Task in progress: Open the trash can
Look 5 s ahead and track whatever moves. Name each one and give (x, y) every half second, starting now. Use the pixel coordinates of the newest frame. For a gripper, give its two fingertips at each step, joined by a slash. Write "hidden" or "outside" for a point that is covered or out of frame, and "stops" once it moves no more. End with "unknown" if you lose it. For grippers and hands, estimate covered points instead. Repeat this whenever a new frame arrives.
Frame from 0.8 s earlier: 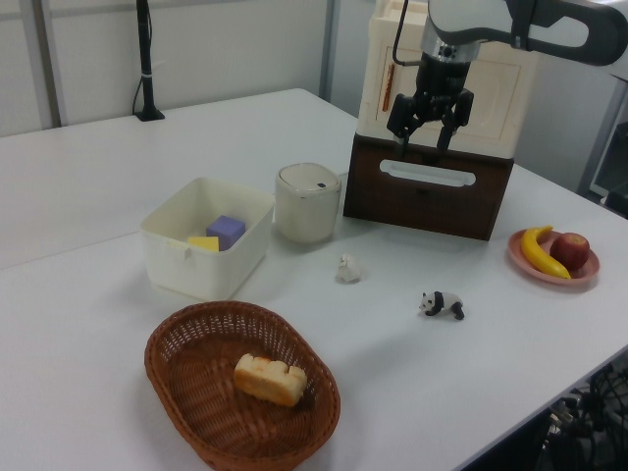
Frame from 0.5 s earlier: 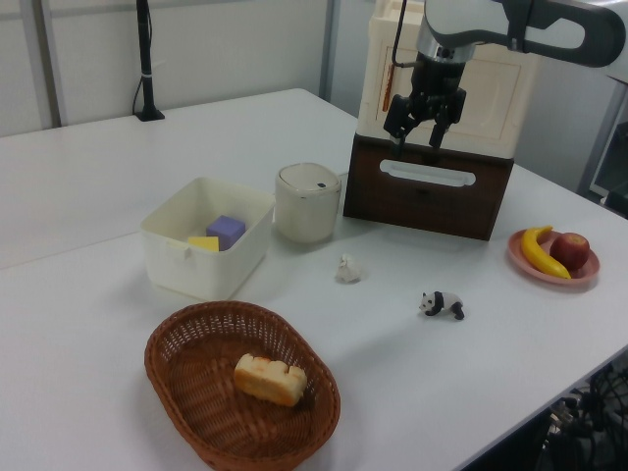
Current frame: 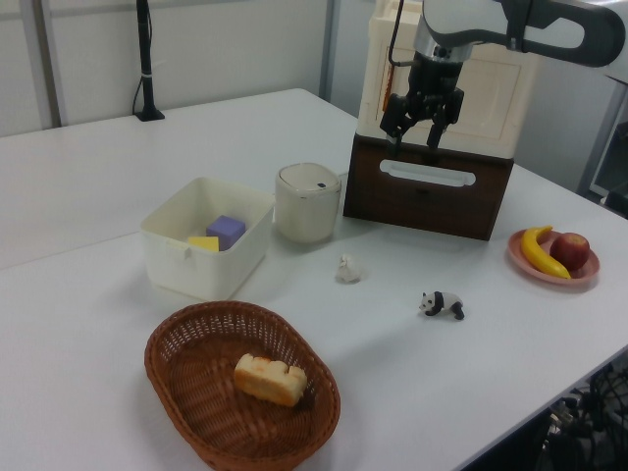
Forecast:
gripper: (430, 147)/(393, 154) (434, 149)/(394, 155) (442, 154)/(401, 160) (431, 160)/(390, 167) (400, 159)/(389, 161) (366, 150)/(366, 150) (349, 145)/(348, 145) (341, 148)/(341, 148) (334, 157)/(333, 157) (323, 173)/(323, 173) (326, 177)/(326, 177)

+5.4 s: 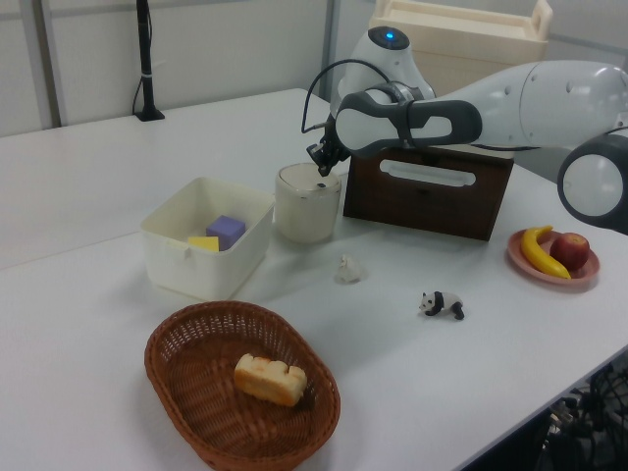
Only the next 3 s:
white trash can lid: (307, 177) (307, 177) (307, 177) (307, 177) (305, 166) (299, 147) (299, 147)
gripper: (323, 173)/(323, 173) (323, 176)/(323, 176) (325, 182)/(324, 182) (325, 182)/(324, 183) (326, 159)/(325, 159) (380, 153)/(351, 160) (432, 149)/(392, 159)

